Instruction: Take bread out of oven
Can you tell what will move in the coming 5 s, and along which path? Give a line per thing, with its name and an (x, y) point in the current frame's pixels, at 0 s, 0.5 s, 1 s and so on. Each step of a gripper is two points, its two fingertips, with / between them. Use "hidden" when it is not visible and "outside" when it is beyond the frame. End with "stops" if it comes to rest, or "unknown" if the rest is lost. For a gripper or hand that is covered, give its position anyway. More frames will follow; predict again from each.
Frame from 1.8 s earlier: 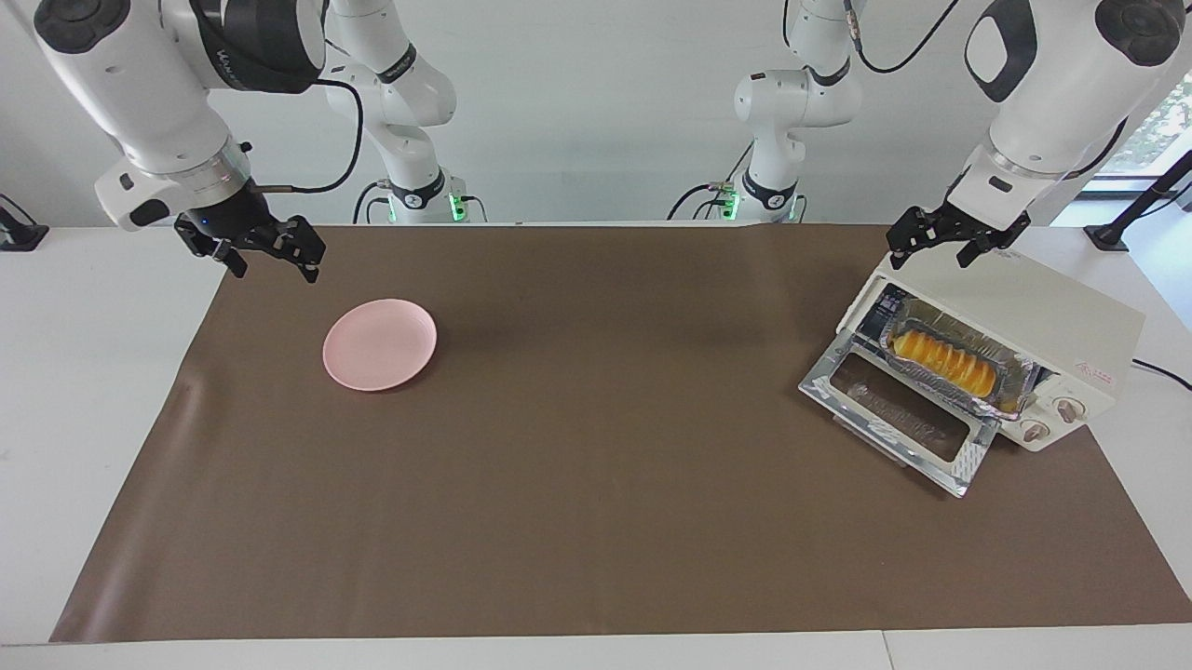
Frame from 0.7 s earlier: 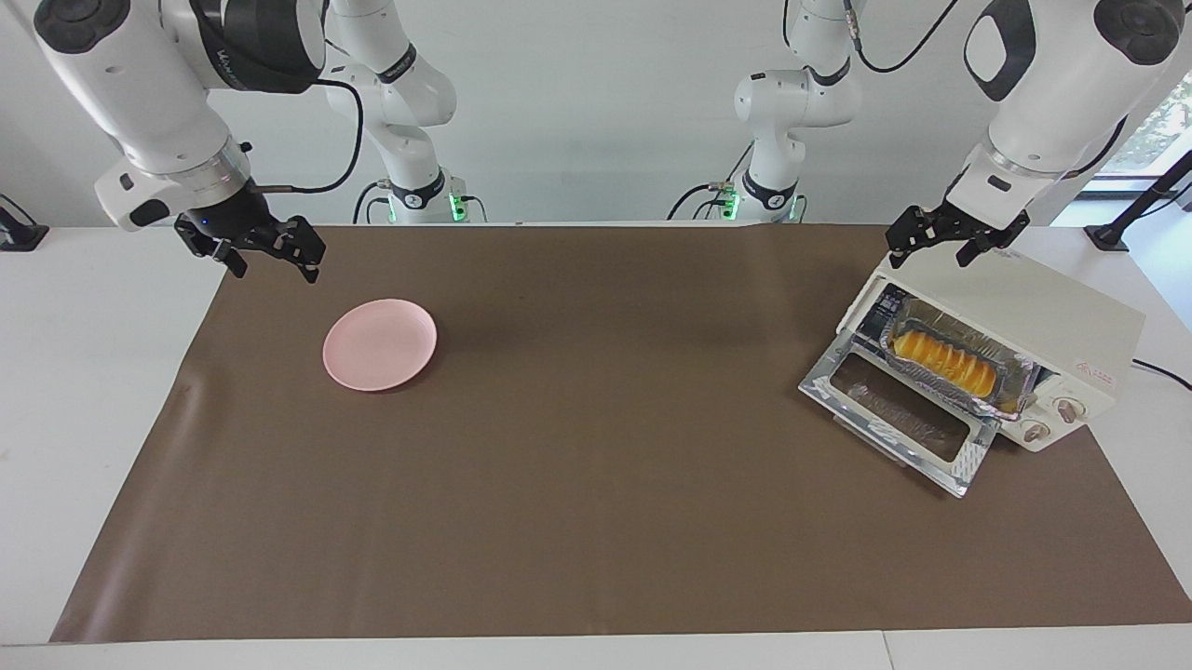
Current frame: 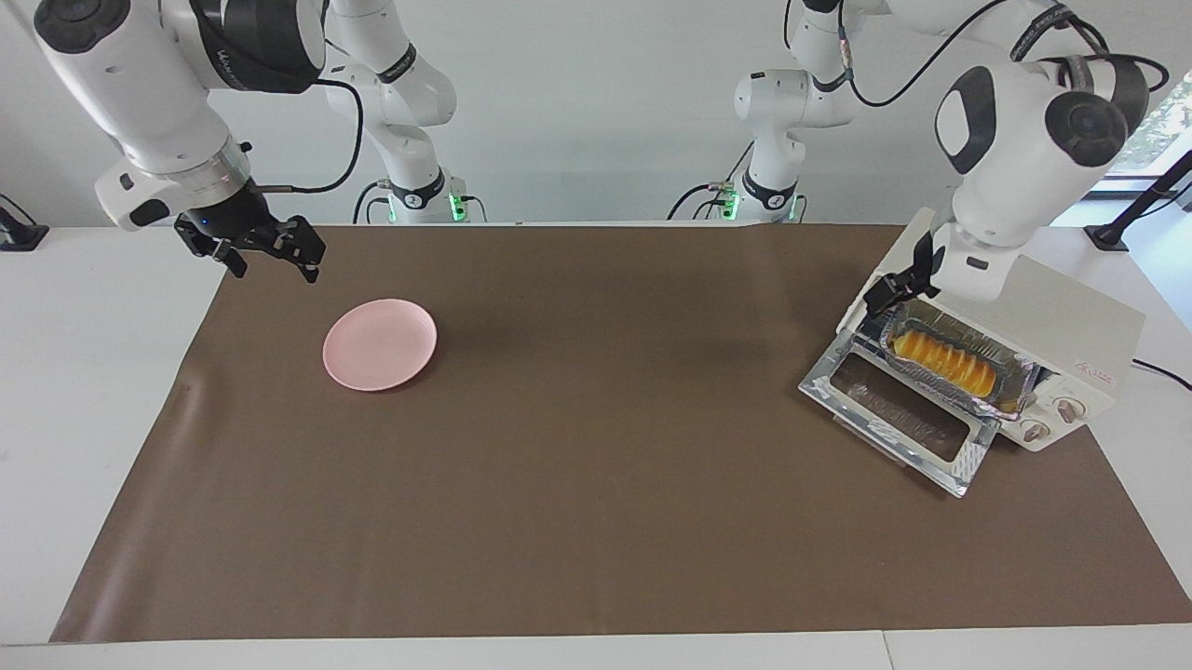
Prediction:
foil tray: (954, 361) (954, 361) (954, 361) (954, 361) (954, 361) (954, 361) (954, 364) (946, 372) (894, 389) (804, 388) (719, 369)
ridged yellow bread: (944, 363) (944, 363) (944, 363) (944, 363) (944, 363) (944, 363) (944, 365) (937, 375) (883, 392) (794, 392) (710, 375)
robot's left gripper: (866, 329)/(915, 304) (878, 368)/(919, 330) (916, 387)/(948, 343) (912, 404)/(940, 358) (910, 410)/(935, 365) (909, 414)/(933, 369) (916, 412)/(935, 375) (916, 397)/(917, 396) (873, 410)/(874, 409) (746, 406)/(747, 405) (644, 366)/(645, 365)

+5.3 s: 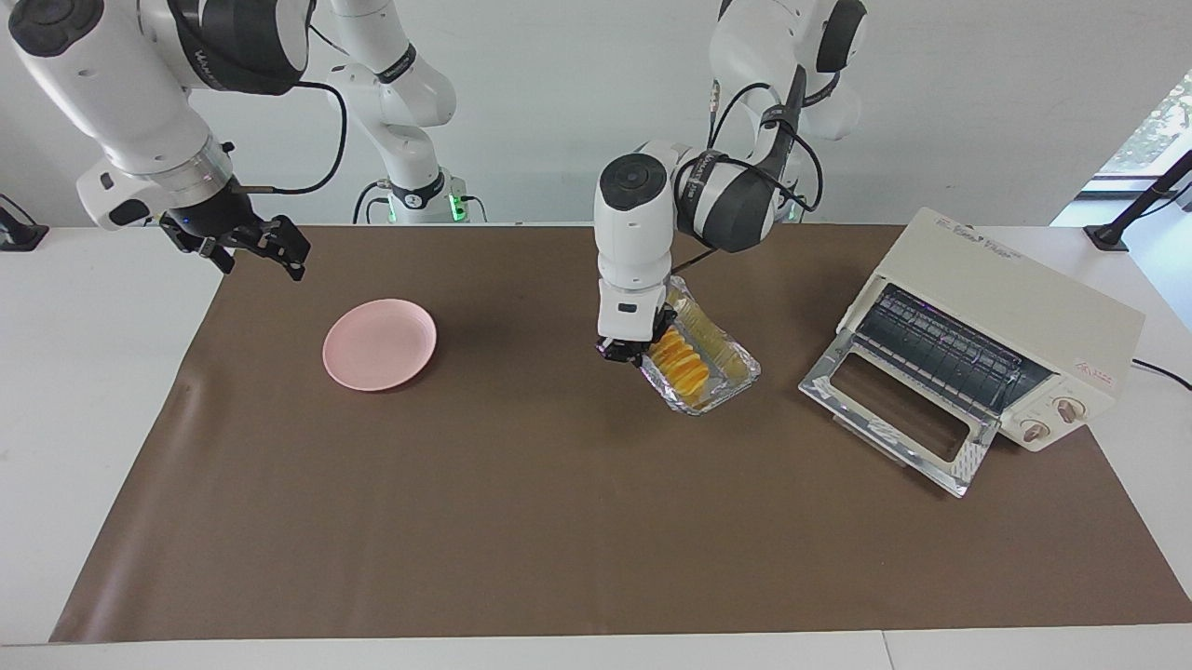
foil tray: (691, 348) (602, 348) (578, 341) (568, 344) (570, 350) stops
ridged yellow bread: (678, 357) (594, 352) (573, 345) (562, 348) (567, 354) stops
robot's left gripper: (612, 358)/(613, 358) (562, 347)/(563, 347) (549, 344)/(550, 344) (535, 342)/(536, 342) (534, 348)/(537, 348) (519, 353)/(563, 352) (606, 355)/(665, 347) (837, 321)/(898, 311) (906, 261)/(966, 255) (864, 239)/(927, 245) (872, 238)/(934, 246)
robot's right gripper: (230, 267)/(296, 274) (230, 267)/(296, 274) (234, 271)/(300, 277) (241, 282)/(308, 283) (245, 297)/(312, 297) (301, 348)/(367, 343) (360, 359)/(421, 351) (445, 358)/(499, 348) (492, 351)/(543, 345) (504, 361)/(549, 356) (516, 366)/(542, 364)

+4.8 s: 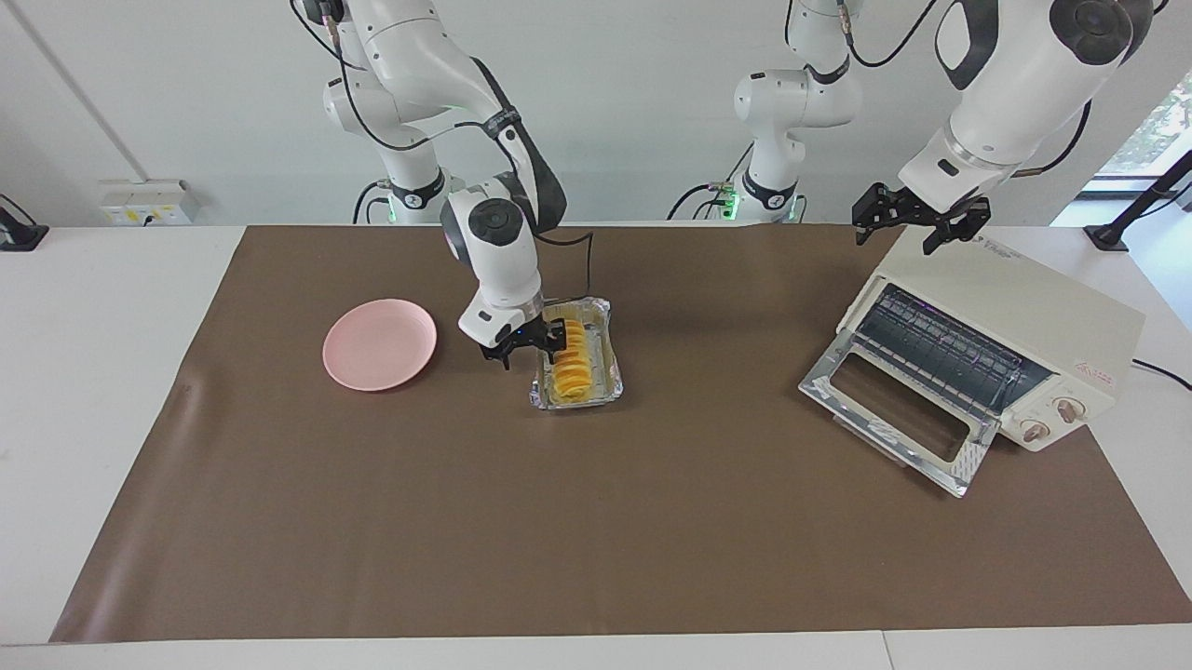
foil tray: (574, 352) (565, 354) (523, 367) (391, 399) (360, 441) (356, 448) stops
ridged yellow bread: (572, 357) (563, 360) (520, 374) (393, 405) (363, 447) (357, 454) (352, 458) (352, 458) (352, 458) (350, 449) (338, 405)
robot's right gripper: (508, 367)/(547, 362) (536, 362)/(539, 362) (484, 371)/(486, 371) (355, 406)/(356, 406) (318, 457)/(319, 457) (316, 455)/(317, 455) (296, 456)/(326, 450) (286, 456)/(345, 444) (317, 454)/(373, 441) (342, 453)/(363, 448) (328, 423)/(341, 420)

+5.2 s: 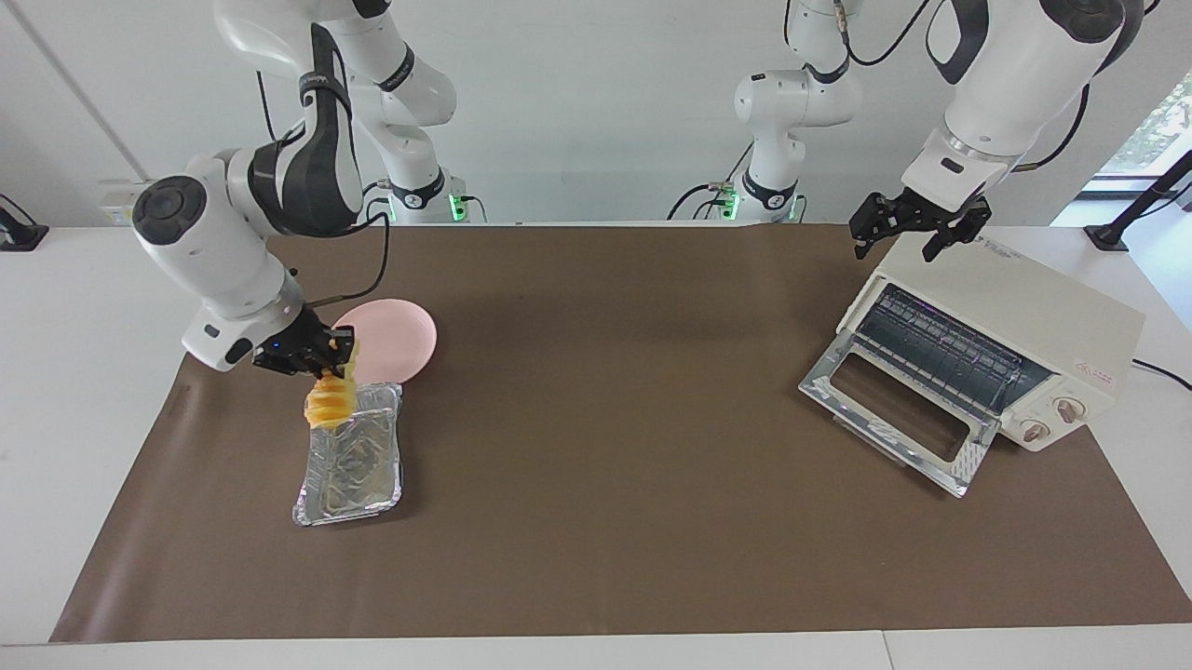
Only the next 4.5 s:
ridged yellow bread: (333, 387) (364, 322) (374, 319) (371, 340) (373, 349) stops
robot's right gripper: (324, 382)/(338, 379) (356, 306)/(369, 303) (368, 311)/(382, 309) (364, 336)/(377, 334) (362, 343)/(383, 339) (342, 334)/(396, 324) (292, 291)/(356, 282) (260, 266)/(329, 260) (247, 258)/(315, 255) (244, 258)/(311, 257)

